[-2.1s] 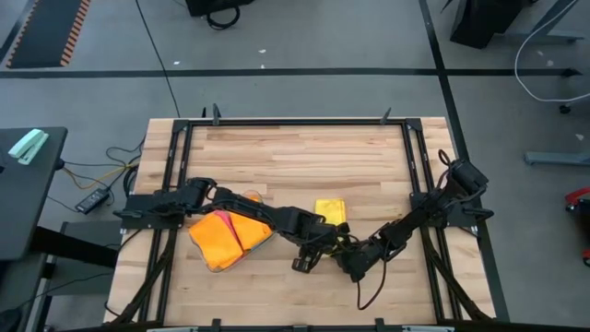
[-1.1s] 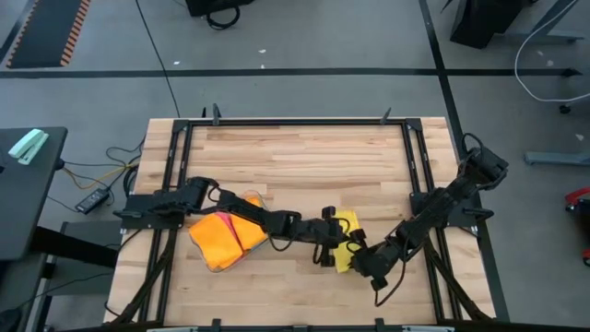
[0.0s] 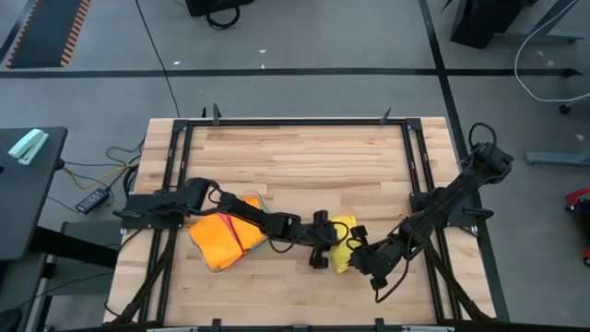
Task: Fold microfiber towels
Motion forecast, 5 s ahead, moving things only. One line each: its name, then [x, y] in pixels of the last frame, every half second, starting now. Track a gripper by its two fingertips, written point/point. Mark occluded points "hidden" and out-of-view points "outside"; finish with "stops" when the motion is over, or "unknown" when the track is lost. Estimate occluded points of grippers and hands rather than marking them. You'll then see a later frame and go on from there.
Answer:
yellow microfiber towel: [344, 242] [343, 242] [342, 238] [340, 234] [339, 232] [344, 238] [347, 239] [346, 233] [347, 230] stops
robot's left gripper: [340, 242]/[340, 243] [336, 247]/[336, 248] [336, 245]/[336, 246] [336, 242]/[335, 243] [331, 239]/[331, 240] [328, 224]/[328, 224] [335, 234]/[336, 234] stops
robot's right gripper: [348, 264]/[348, 263] [346, 260]/[346, 260] [345, 240]/[344, 239] [350, 245]/[349, 245] [348, 246]/[348, 245] [354, 256]/[354, 255] [354, 257]/[354, 256] [347, 234]/[347, 234] [343, 224]/[343, 223] [346, 222]/[346, 219] [347, 221]/[346, 209]

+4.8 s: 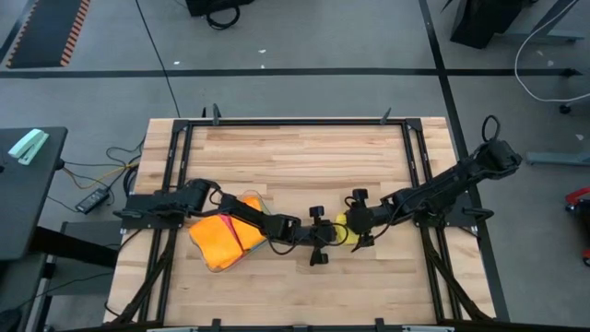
robot's left gripper: [336, 233]/[336, 234] [336, 234]/[337, 235] [345, 236]/[345, 238] [346, 218]/[346, 219] [350, 219]/[350, 219] [351, 219]/[351, 219] [349, 222]/[349, 222] [350, 223]/[350, 223] [344, 227]/[344, 229] [339, 228]/[339, 231] [344, 211]/[349, 225]
robot's right gripper: [346, 225]/[345, 214] [349, 216]/[348, 205] [356, 211]/[355, 199] [361, 220]/[360, 208] [357, 221]/[359, 207] [353, 228]/[356, 210] [363, 223]/[368, 208] [365, 224]/[370, 210] [366, 223]/[368, 215] [365, 218]/[366, 217] [365, 221]/[365, 220]

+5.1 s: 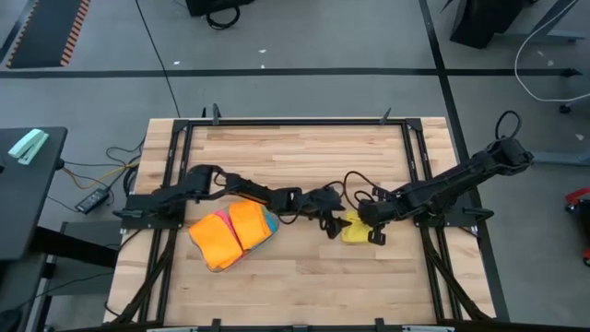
yellow microfiber towel: [357, 227] [355, 228] [337, 233] [318, 238] [295, 238] [270, 236] [249, 233] [253, 225] stops
robot's left gripper: [345, 210]/[350, 224] [349, 215]/[352, 223] [350, 222]/[351, 223] [324, 224]/[324, 224] [297, 229]/[297, 230] [263, 229]/[263, 231] [254, 221]/[254, 221] [256, 209]/[255, 212] [258, 204]/[255, 216] [259, 199]/[258, 212] [262, 202]/[262, 212]
robot's right gripper: [365, 221]/[365, 220] [363, 222]/[363, 221] [362, 225]/[363, 217] [362, 220]/[364, 206] [357, 216]/[360, 202] [353, 216]/[356, 201] stops

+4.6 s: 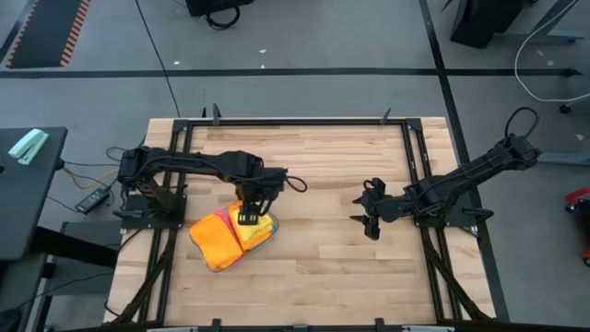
robot's left gripper: [256, 199]/[255, 212] [263, 204]/[264, 215] [256, 205]/[257, 213] [253, 203]/[253, 209] [245, 210]/[246, 216] [254, 230]/[255, 232] [257, 229]/[257, 230] [281, 220]/[281, 221] [298, 203]/[298, 203] [288, 186]/[288, 186] [263, 177]/[263, 177]
robot's right gripper: [350, 217]/[353, 203] [350, 217]/[353, 202] [350, 217]/[353, 202] [350, 217]/[352, 202] [350, 217]/[352, 202] [350, 217]/[352, 202] [350, 217]/[352, 203] [351, 224]/[351, 210] [366, 217]/[364, 208] [378, 210]/[377, 206] [372, 204]/[372, 201]

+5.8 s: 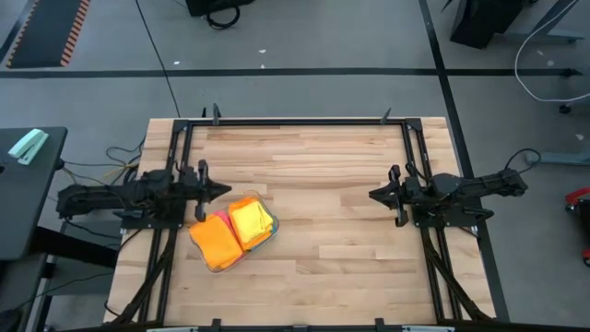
robot's left gripper: [233, 188]/[233, 188] [231, 198]/[231, 198] [230, 203]/[229, 207] stops

